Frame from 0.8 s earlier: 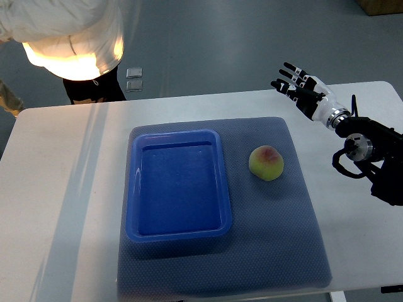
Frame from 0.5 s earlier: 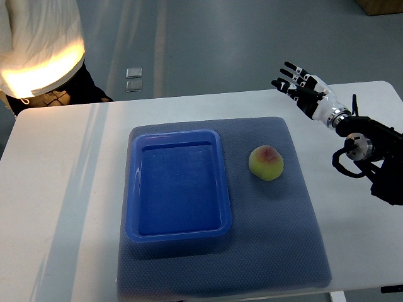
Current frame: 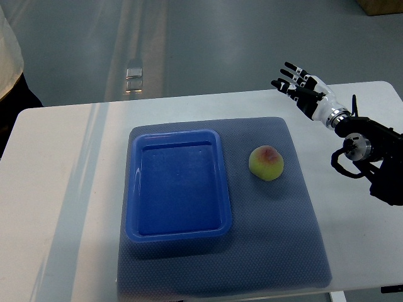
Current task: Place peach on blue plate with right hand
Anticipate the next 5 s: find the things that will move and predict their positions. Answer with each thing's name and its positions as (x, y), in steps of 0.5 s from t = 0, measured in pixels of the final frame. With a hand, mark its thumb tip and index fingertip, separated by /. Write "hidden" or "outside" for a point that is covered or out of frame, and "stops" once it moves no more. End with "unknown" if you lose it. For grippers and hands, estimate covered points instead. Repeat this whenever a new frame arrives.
yellow-red peach: (266, 163) (266, 163) (266, 163) (266, 163) (266, 163) (266, 163) (266, 163) (265, 163) (231, 152) (193, 154) (183, 163)
right robot hand: (288, 92)/(272, 82) (290, 90)/(274, 81) (282, 106)/(262, 87) (272, 127)/(248, 96) (265, 148)/(235, 109) (278, 171)/(242, 139) (278, 177)/(242, 146) (276, 177)/(244, 150) (242, 166)/(213, 141) (204, 168)/(174, 143) (204, 155)/(176, 123)

